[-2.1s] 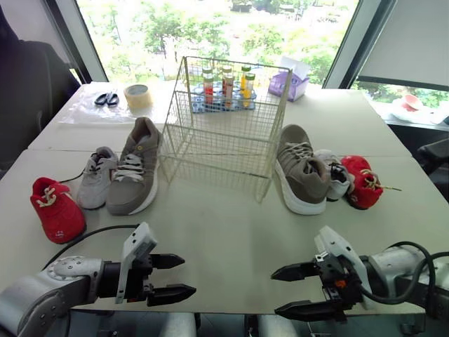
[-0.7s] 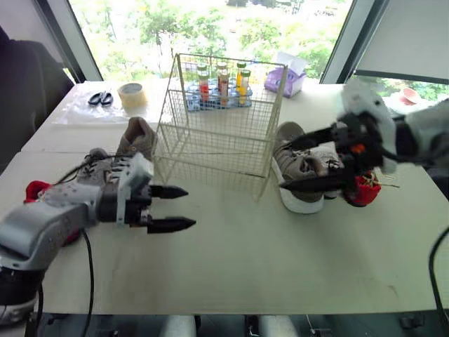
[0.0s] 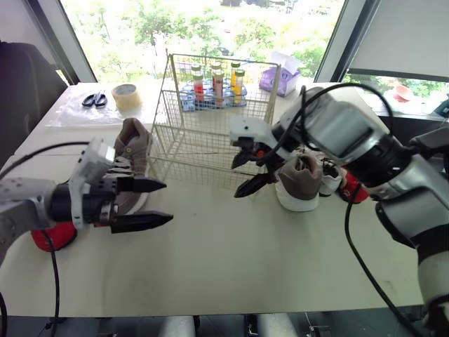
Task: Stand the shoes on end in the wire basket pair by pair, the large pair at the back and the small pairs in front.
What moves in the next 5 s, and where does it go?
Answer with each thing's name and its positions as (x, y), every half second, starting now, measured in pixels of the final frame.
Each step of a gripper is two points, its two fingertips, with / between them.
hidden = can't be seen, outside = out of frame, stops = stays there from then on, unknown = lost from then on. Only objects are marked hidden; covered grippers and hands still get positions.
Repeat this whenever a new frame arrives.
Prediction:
white wire basket: (213, 127) (211, 123) (211, 131) (208, 135) (207, 137) (207, 138) (212, 138) (208, 138) stops
left gripper: (167, 185)/(174, 216) (161, 195)/(168, 225) (165, 191)/(171, 222) (168, 188)/(172, 218) (172, 189)/(176, 219) (173, 188)/(177, 218) (196, 158)/(203, 182) (224, 186)/(242, 211) (221, 216)/(238, 248) (218, 231)/(236, 266) (195, 220)/(205, 250)
right gripper: (232, 168)/(234, 197) (241, 171)/(241, 176) (250, 178)/(250, 184) (244, 186)/(244, 192) (240, 186)/(239, 196) (237, 180)/(238, 202) (281, 76)/(265, 106) (356, 143)/(325, 144) (324, 173)/(295, 178) (311, 173)/(284, 178) (314, 171)/(296, 173)

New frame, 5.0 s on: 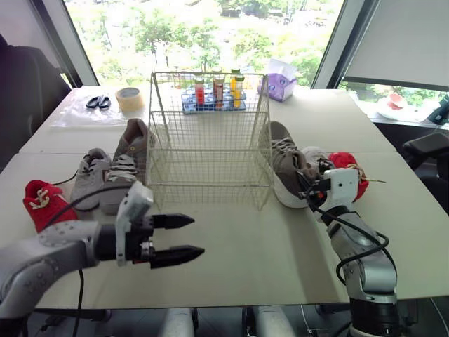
large grey sneaker: (293, 165) (362, 93) (361, 11) (315, 5) (276, 0) (270, 3) (253, 17) (230, 23) (147, 3) (175, 11) (198, 15)
left gripper: (195, 220)/(205, 250) (192, 138)/(193, 159) (166, 38)/(164, 48) (172, 21)/(173, 39) (176, 6)/(180, 29) (168, 0)/(180, 15) (157, 0)/(170, 13) (155, 0)/(166, 13) (110, 0)/(129, 0) (139, 1)/(152, 6) (162, 10)/(170, 18)
right gripper: (314, 171)/(296, 173) (389, 88)/(377, 104) (417, 0)/(407, 11) outside outside outside (351, 0)/(340, 1) (346, 5)/(332, 10) (338, 25)/(329, 19) (272, 10)/(260, 7) (259, 0)/(245, 0)

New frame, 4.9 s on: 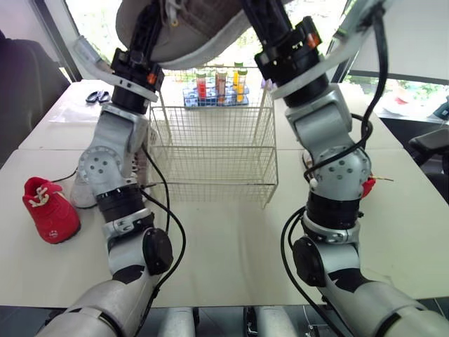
large grey sneaker: (193, 18) (219, 7) (263, 13) (258, 46) (234, 71) (229, 87) (231, 87) (243, 87) (247, 88) (249, 87) (252, 86)
large grey sneaker: (128, 166) (128, 166) (126, 166) (120, 169) (120, 169) (120, 169) (122, 168) (131, 164) (135, 162) (137, 137) (124, 34)
small white sneaker: (89, 178) (89, 178) (88, 178) (82, 181) (82, 181) (82, 181) (84, 180) (93, 175) (96, 173) (97, 173) (93, 174)
left gripper: (156, 1)/(164, 11) (187, 44)/(196, 44) (181, 106)/(206, 124) (172, 152)/(192, 181) (174, 148)/(197, 173) (157, 131)/(178, 150) (102, 86)/(109, 89) (122, 120)/(130, 124) (136, 138)/(144, 144) (131, 119)/(138, 125) (102, 10)/(113, 18)
right gripper: (251, 0)/(237, 0) (289, 0)/(275, 0) (318, 1)/(304, 5) (277, 16)/(265, 37) (253, 50)/(243, 82) (286, 32)/(273, 66) (311, 47)/(302, 86) (278, 161)/(279, 203) (277, 176)/(274, 217) (291, 158)/(284, 196) (323, 113)/(307, 145)

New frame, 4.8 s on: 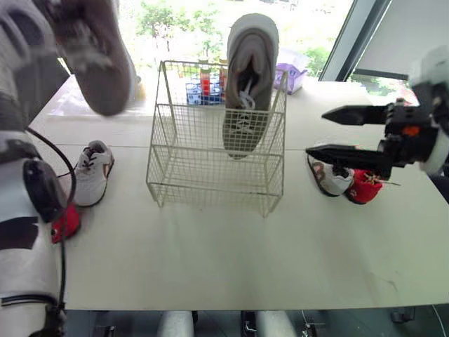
large grey sneaker: (250, 85) (253, 87) (256, 88) (257, 88) (258, 89) (259, 89) (255, 91) (254, 91) (248, 91) stops
large grey sneaker: (95, 46) (168, 16) (195, 37) (199, 57) (195, 70) (192, 84) (189, 89) (189, 90) (181, 89) stops
small white sneaker: (332, 171) (332, 171) (332, 171) (332, 171) (332, 171) (332, 171) (330, 170) (328, 169) (321, 168) (372, 53) (304, 2)
left gripper: (70, 15)/(81, 27) (149, 3)/(161, 4) (184, 13)/(192, 46) (191, 41)/(202, 65) (193, 95)/(208, 108) (198, 162)/(213, 183) (217, 193)/(240, 217) (223, 197)/(246, 223) (211, 198)/(231, 224) (168, 79)/(180, 89) (155, 7)/(170, 14)
right gripper: (321, 117)/(305, 150) (325, 107)/(309, 138) (333, 114)/(317, 144) (332, 117)/(315, 146) (339, 127)/(318, 148) (358, 146)/(329, 155) (360, 173)/(329, 175) (347, 175)/(322, 176) (341, 170)/(323, 173) (395, 50)/(380, 58) (342, 0)/(325, 2)

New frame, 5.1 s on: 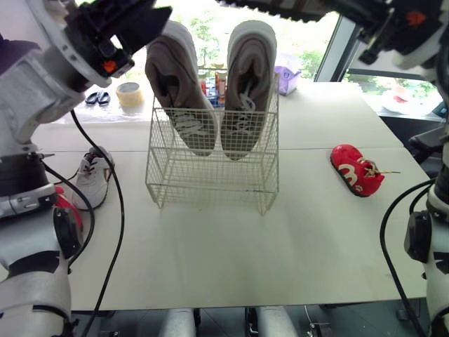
small white sneaker: (277, 1) (240, 16) (205, 16) (202, 7) (239, 16) (258, 31) (278, 49) (265, 107) (257, 126) (249, 139) (246, 146)
left gripper: (156, 0)/(173, 8) (163, 7)/(173, 15) (159, 7)/(169, 11) (163, 5)/(177, 8) (201, 20)/(207, 29) (209, 57)/(216, 66) (193, 137)/(211, 150) (191, 163)/(211, 176) (185, 163)/(206, 177) (166, 153)/(188, 166) (146, 148)/(167, 160)
right gripper: (319, 0)/(302, 0) (284, 2)/(272, 16) (298, 2)/(288, 15) (330, 0)/(317, 0) (290, 0)/(276, 0) (299, 0)/(285, 0) (307, 18)/(293, 21) (268, 92)/(258, 107) (263, 96)/(251, 120) (279, 75)/(273, 109) (286, 76)/(284, 117)

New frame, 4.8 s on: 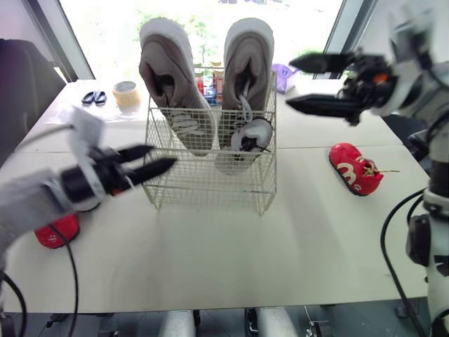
white wire basket: (213, 139) (215, 139) (217, 139) (220, 139) (215, 139) (218, 139) (222, 139) stops
large grey sneaker: (246, 88) (250, 88) (254, 88) (257, 88) (252, 89) (254, 91) (259, 91) stops
large grey sneaker: (176, 86) (180, 86) (183, 85) (187, 84) (182, 86) (186, 88) (192, 88) stops
small white sneaker: (245, 146) (248, 146) (250, 146) (253, 147) (249, 147) (250, 147) (254, 147) (256, 148) stops
small white sneaker: (88, 180) (92, 176) (96, 172) (100, 168) (102, 65) (153, 77) (176, 100) (198, 124) (215, 140) (222, 145) (221, 145)
left gripper: (154, 147)/(177, 159) (134, 149)/(151, 160) (113, 151)/(125, 161) (93, 153)/(99, 161) (85, 49)/(99, 68) (135, 52)/(150, 74) (160, 82)/(175, 101) (179, 111)/(196, 120) (172, 140)/(191, 144) (178, 169)/(197, 183) (221, 194)/(242, 226)
right gripper: (289, 62)/(286, 102) (282, 97)/(282, 139) (274, 131)/(278, 175) (267, 166)/(274, 212) (274, 133)/(275, 172) (270, 135)/(272, 171) (278, 138)/(278, 175) (281, 140)/(277, 176) (284, 140)/(278, 174) (328, 138)/(312, 157) (396, 154)/(365, 155)

